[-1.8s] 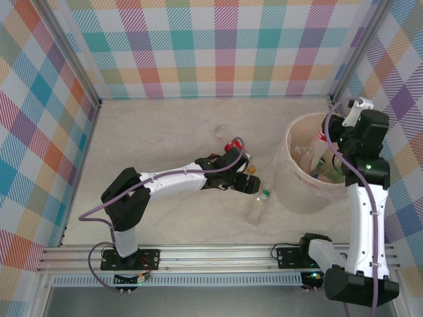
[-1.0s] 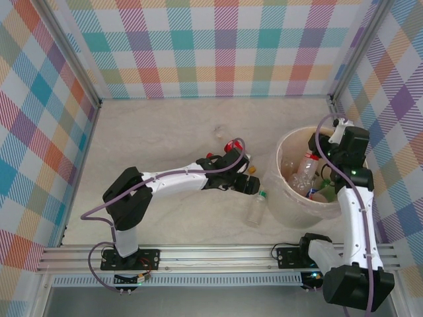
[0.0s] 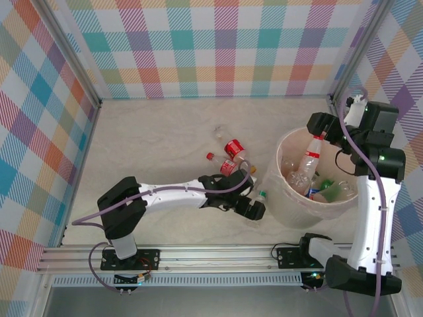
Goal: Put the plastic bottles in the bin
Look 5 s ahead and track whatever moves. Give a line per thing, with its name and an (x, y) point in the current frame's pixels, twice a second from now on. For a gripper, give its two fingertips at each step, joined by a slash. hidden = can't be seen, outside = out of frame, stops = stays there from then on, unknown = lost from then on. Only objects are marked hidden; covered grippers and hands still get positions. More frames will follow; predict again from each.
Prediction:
clear bottle with green cap: (256, 209) (256, 208) (255, 208) (248, 202) (239, 179) (240, 163) (247, 151) (253, 138) (280, 128) (323, 116) (319, 137)
cola bottle with red cap: (231, 170) (231, 170) (231, 170) (227, 167) stops
robot's left gripper: (239, 203)/(260, 212) (241, 206)/(262, 215) (244, 209)/(261, 215) (244, 204)/(257, 208) (234, 184)/(247, 189) (234, 137)/(247, 143) (247, 136)/(257, 143) (249, 136)/(259, 142) (239, 133)/(258, 143) (192, 149)/(207, 139) (201, 167)/(214, 152)
robot's right gripper: (313, 120)/(334, 128) (310, 135)/(331, 143) (309, 138)/(330, 145) (310, 149)/(333, 154) (302, 145)/(322, 147) (292, 113)/(303, 120) (265, 108)/(280, 114) (255, 110)/(265, 114) (260, 103)/(268, 105) (335, 87)/(348, 89) (338, 140)/(350, 143)

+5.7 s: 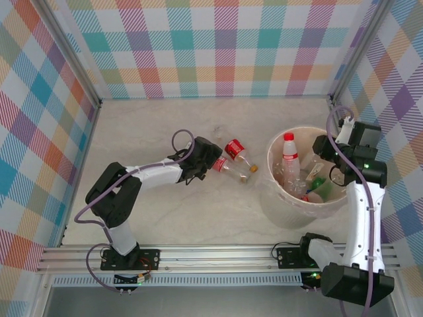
clear bottle with green cap: (313, 169) (303, 160) (301, 143) (284, 153) stops
cola bottle with red cap: (225, 166) (227, 168) (226, 172) (224, 172) (221, 160) (217, 139) (218, 141) (226, 138) (228, 137) (231, 128) (262, 129)
robot's left gripper: (207, 169)/(218, 153) (210, 171)/(219, 157) (210, 172)/(218, 161) (209, 173)/(217, 161) (205, 159)/(214, 150) (209, 119)/(220, 120) (216, 126)/(225, 133) (226, 123)/(233, 130) (228, 124)/(234, 130) (214, 122)/(229, 131) (205, 126)/(221, 131)
robot's right gripper: (318, 142)/(327, 145) (305, 136)/(312, 138) (304, 129)/(317, 133) (309, 126)/(328, 129) (307, 121)/(324, 126) (288, 123)/(300, 124) (238, 120)/(248, 119) (223, 113)/(231, 114) (225, 112)/(229, 112) (238, 94)/(243, 93) (298, 65)/(305, 64)

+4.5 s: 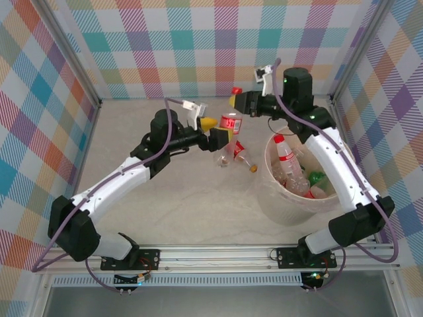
translucent plastic bin: (306, 173) (306, 173) (306, 173) (306, 173) (306, 173) (304, 177) (303, 180) (292, 167) (281, 151) (270, 137) (268, 135)
cola bottle with red cap: (229, 128) (260, 129) (291, 130) (313, 134) (309, 147) (305, 157) (304, 160) (290, 152) (274, 142) (259, 132) (258, 133)
red-label bottle with yellow cap: (234, 149) (234, 149) (234, 149) (234, 149) (234, 149) (234, 149) (235, 149) (213, 152) (189, 155) (166, 158) (165, 155)
water bottle with red cap: (291, 166) (291, 166) (291, 166) (290, 166) (289, 165) (289, 169) (288, 174) (283, 163) (278, 149) (274, 137) (273, 136)
green plastic bottle: (317, 180) (317, 180) (317, 180) (317, 180) (318, 179) (317, 182) (316, 186) (295, 169) (271, 150) (249, 131) hidden
robot's left gripper: (217, 122)/(232, 131) (205, 125)/(222, 131) (191, 130)/(211, 125) (193, 132)/(213, 123) (207, 137)/(227, 128) (214, 150)/(234, 141) (220, 153)/(239, 142) (218, 152)/(229, 144) (187, 156)/(198, 148) (157, 160)/(168, 151) (156, 160)/(167, 151)
robot's right gripper: (232, 100)/(237, 100) (288, 65)/(294, 65) (321, 87)/(329, 86) (325, 108)/(333, 108) (312, 120)/(318, 120) (306, 130)/(311, 130) (304, 131)/(309, 131) (298, 130)/(303, 130) (275, 124)/(279, 123) (246, 115)/(249, 114) (249, 106)/(260, 105)

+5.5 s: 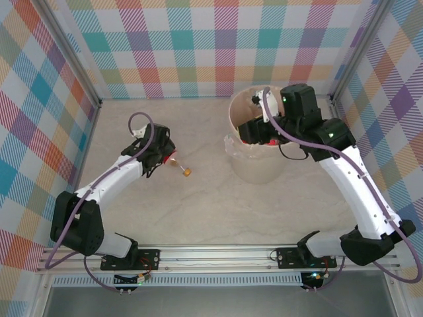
cola bottle with red cap: (258, 134) (258, 133) (256, 129) (256, 128) (255, 127) (259, 124) (268, 117) (270, 116) (267, 114) (254, 115) (248, 123)
red-label bottle with yellow cap: (165, 153) (162, 146) (161, 144) (161, 144) (161, 145) (161, 145) (162, 146) (162, 145) (163, 142) stops
robot's left gripper: (155, 152)/(166, 144) (152, 145)/(164, 137) (150, 143)/(161, 135) (150, 144)/(161, 135) (150, 144)/(161, 135) (150, 144)/(162, 136) (151, 145)/(163, 136) (151, 145)/(163, 137) (152, 140)/(164, 132) stops
robot's right gripper: (239, 128)/(250, 123) (238, 131)/(248, 124) (230, 122)/(245, 112) (231, 137)/(244, 114) (228, 129)/(235, 116) (233, 112)/(239, 104) (253, 91)/(261, 86) (266, 90)/(273, 87) (269, 81)/(276, 78) (249, 84)/(256, 81) (238, 101)/(245, 97)

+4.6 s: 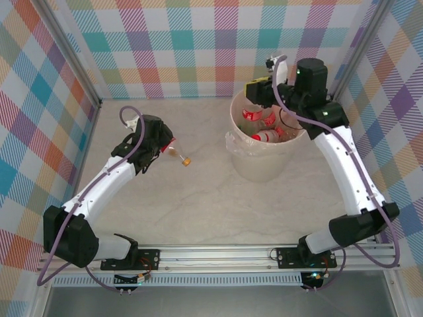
translucent plastic bin: (268, 132) (268, 132) (268, 132) (268, 132) (268, 132) (268, 132) (268, 132) (268, 132) (268, 132) (253, 137) (235, 144)
cola bottle with red cap: (252, 115) (247, 124) (245, 123) (244, 121) (243, 116) (243, 113) (243, 113) (243, 112) (243, 112) (229, 124) (210, 139)
red-label bottle with yellow cap: (164, 142) (166, 139) (182, 125) (199, 125) (209, 131) (211, 131) (249, 89) (265, 91) (271, 110) (255, 117) (236, 126)
water bottle with red cap: (271, 136) (271, 136) (267, 136) (267, 136) (267, 136) (267, 136) (267, 136) (269, 136) (271, 137) (258, 142) (242, 148)
robot's left gripper: (153, 140)/(164, 132) (155, 136)/(166, 129) (172, 120)/(183, 114) (196, 121)/(206, 129) (205, 126)/(213, 135) (205, 124)/(215, 136) (180, 115)/(201, 126) (170, 121)/(193, 123) (172, 122)/(195, 122) (171, 122)/(193, 120) (152, 126)/(175, 119)
robot's right gripper: (245, 86)/(252, 83) (237, 104)/(243, 101) (239, 98)/(254, 92) (228, 101)/(242, 97) (206, 106)/(220, 104) (207, 104)/(218, 102) (243, 63)/(259, 58) (288, 66)/(308, 63) (272, 89)/(288, 88) (268, 90)/(283, 89) (240, 104)/(250, 103)

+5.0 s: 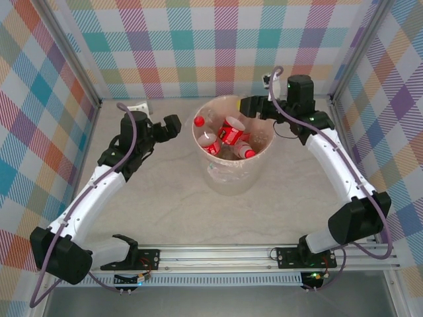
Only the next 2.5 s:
robot's left gripper: (151, 126)/(174, 119) (145, 128)/(167, 120) (116, 146)/(140, 137) (121, 156)/(145, 150) (128, 158)/(150, 153) (131, 158)/(153, 154)
robot's right gripper: (239, 104)/(250, 103) (240, 98)/(258, 95) (289, 99)/(313, 103) (286, 153)/(308, 157) (287, 152)/(309, 155) (283, 156)/(304, 158)

